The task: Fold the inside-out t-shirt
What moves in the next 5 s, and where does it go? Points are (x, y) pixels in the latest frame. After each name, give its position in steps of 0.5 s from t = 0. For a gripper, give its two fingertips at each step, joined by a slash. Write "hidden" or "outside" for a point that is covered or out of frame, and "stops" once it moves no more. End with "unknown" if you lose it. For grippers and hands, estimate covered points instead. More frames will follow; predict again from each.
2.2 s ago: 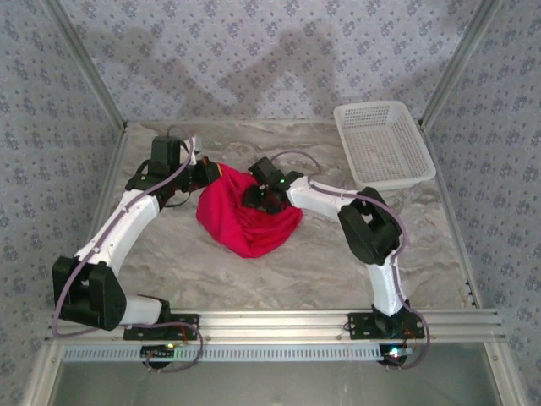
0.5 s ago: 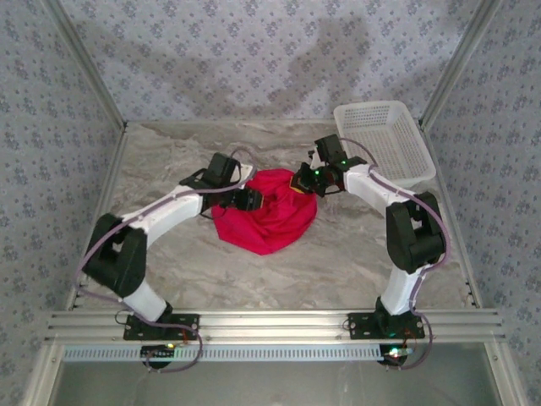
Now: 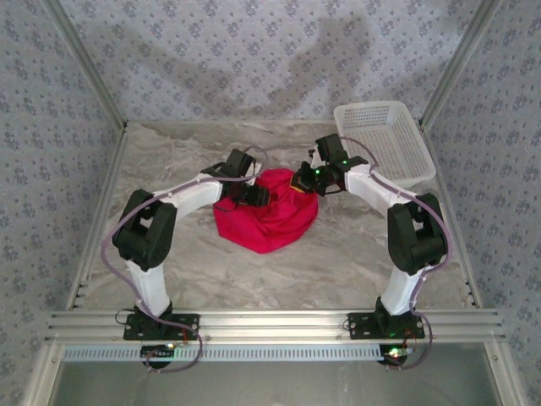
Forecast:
red t-shirt: (267, 211) (270, 206) (275, 198) (274, 207) (273, 202) (269, 188) (275, 197) (276, 201) (273, 198) (269, 182) (279, 192)
robot's left gripper: (254, 199)/(265, 200) (260, 184)/(260, 184) (228, 155)/(228, 155) (241, 187)/(241, 187) (231, 181)/(231, 181) (203, 167)/(203, 167) (218, 174)/(218, 174) (224, 178)/(224, 178) (212, 175)/(212, 175) (206, 158)/(206, 158) (178, 98)/(178, 98)
robot's right gripper: (292, 185)/(292, 185) (298, 183)/(298, 183) (313, 188)/(313, 188) (290, 189)/(303, 194) (273, 193)/(284, 194) (287, 145)/(287, 145) (300, 151)/(304, 154) (253, 181)/(271, 184) (263, 174)/(263, 174) (282, 132)/(282, 132) (317, 96)/(317, 97)

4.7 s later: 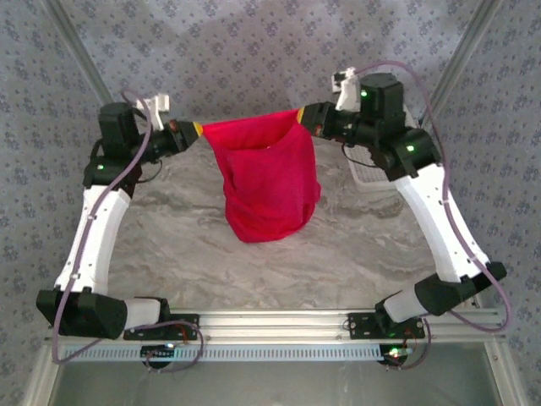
red t-shirt: (268, 173) (286, 205) (301, 230) (301, 231) (293, 220) (271, 195) (261, 200) (254, 194) (258, 201) (259, 204) (249, 196)
robot's left gripper: (199, 129)/(199, 129) (160, 94)/(160, 94) (225, 163)/(225, 163) (229, 227)/(243, 224) (225, 263)/(236, 260) (176, 174)/(176, 174) (159, 184)/(159, 184) (156, 181)/(158, 177) (212, 190)/(228, 188) (242, 200)/(257, 205) (249, 181)/(249, 181)
robot's right gripper: (301, 115)/(301, 115) (335, 94)/(335, 94) (319, 159)/(319, 159) (322, 161)/(322, 161) (327, 160)/(327, 160) (360, 148)/(360, 148) (364, 179)/(364, 179) (353, 158)/(355, 159) (294, 190)/(306, 192) (298, 215)/(309, 217) (287, 207)/(289, 207)

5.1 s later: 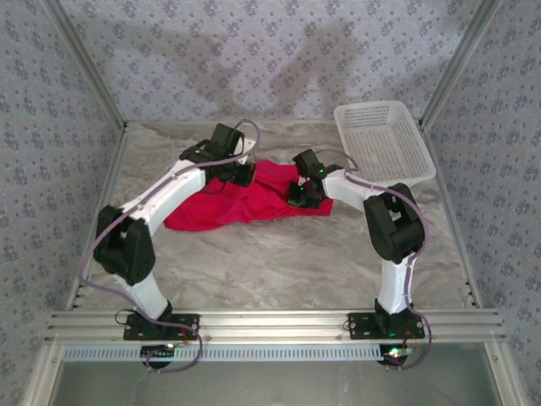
red t-shirt: (247, 195) (251, 205) (254, 213) (254, 215) (255, 217) (257, 217) (259, 217) (258, 217) (256, 217) (254, 216) (267, 222)
robot's left gripper: (250, 175)/(250, 175) (242, 185)/(242, 185) (245, 197)/(245, 197) (237, 198)/(239, 198) (230, 209)/(239, 206) (234, 216)/(236, 216) (234, 207)/(235, 207) (239, 198)/(240, 198) (238, 199)/(238, 199) (242, 192)/(242, 192) (256, 197)/(256, 197)
robot's right gripper: (292, 204)/(292, 204) (315, 232)/(315, 232) (275, 200)/(291, 202) (272, 224)/(272, 224) (276, 242)/(279, 242) (251, 207)/(267, 207) (275, 175)/(275, 175) (268, 182)/(289, 183) (269, 202)/(275, 201) (290, 180)/(290, 180) (303, 191)/(305, 191)

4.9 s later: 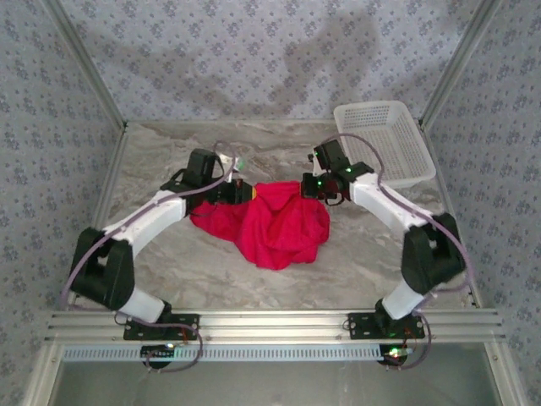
robot's left gripper: (254, 193)/(254, 193) (252, 196)/(252, 196) (248, 193)/(248, 193) (245, 192)/(245, 192) (242, 188)/(242, 188) (239, 193)/(239, 193) (239, 194)/(239, 194) (238, 194)/(238, 194) (237, 184)/(238, 184) (236, 192)/(248, 193) (250, 203)/(265, 205)
robot's right gripper: (305, 191)/(305, 191) (289, 191)/(298, 192) (263, 199)/(277, 204) (271, 197)/(272, 197) (275, 186)/(283, 189) (255, 198)/(266, 205) (260, 204)/(272, 214) (264, 199)/(264, 199) (287, 176)/(288, 176) (285, 180)/(285, 180) (277, 179)/(277, 179)

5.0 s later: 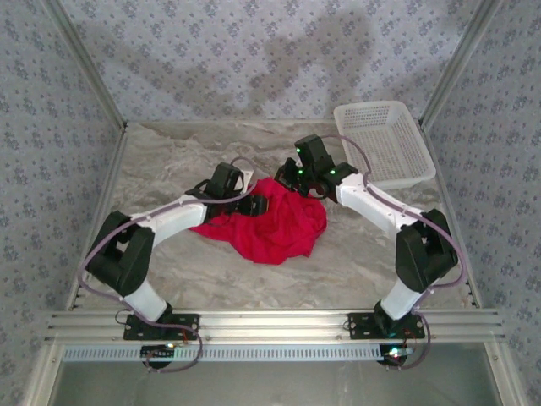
red t-shirt: (261, 218) (260, 218) (260, 218) (259, 217) (259, 216) (260, 213) (260, 211) (260, 209) (261, 208) (263, 206) (269, 204)
robot's left gripper: (250, 203)/(265, 204) (267, 189)/(267, 189) (272, 193)/(272, 193) (268, 183)/(268, 183) (267, 184)/(267, 184) (246, 161)/(246, 161) (261, 165)/(261, 165) (259, 165)/(259, 165) (249, 164)/(249, 164) (230, 167)/(234, 161) (178, 210)/(191, 201)
robot's right gripper: (277, 179)/(277, 179) (289, 174)/(289, 174) (293, 176)/(298, 181) (281, 208)/(292, 212) (277, 192)/(283, 194) (305, 150)/(305, 150) (295, 184)/(300, 186) (266, 209)/(286, 214) (284, 180)/(284, 180) (319, 193)/(319, 193) (325, 187)/(326, 187)

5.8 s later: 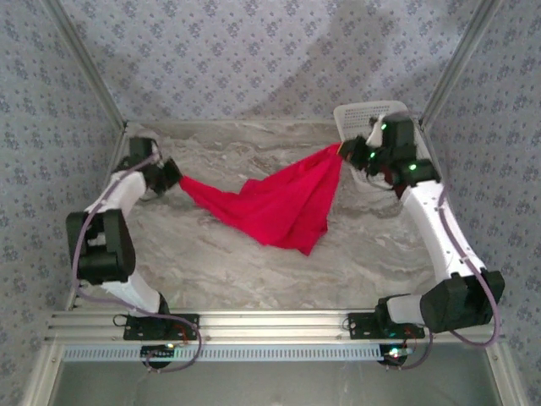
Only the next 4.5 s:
red t-shirt: (277, 201) (256, 138) (252, 150) (255, 192) (238, 220) (237, 216) (236, 201) (234, 184) stops
robot's left gripper: (179, 178)/(179, 178) (116, 98)/(116, 98) (83, 74)/(83, 74) (127, 99)/(127, 99) (153, 141)/(165, 131) (201, 219)/(214, 211) (204, 180)/(214, 172) (249, 200)/(259, 199) (264, 229)/(275, 229) (266, 226)/(266, 226)
robot's right gripper: (340, 151)/(340, 151) (385, 98)/(385, 98) (418, 88)/(419, 88) (372, 97)/(372, 97) (312, 120)/(326, 128) (292, 208)/(307, 213) (298, 179)/(308, 185) (319, 195)/(331, 201) (317, 220)/(329, 226) (299, 231)/(299, 231)

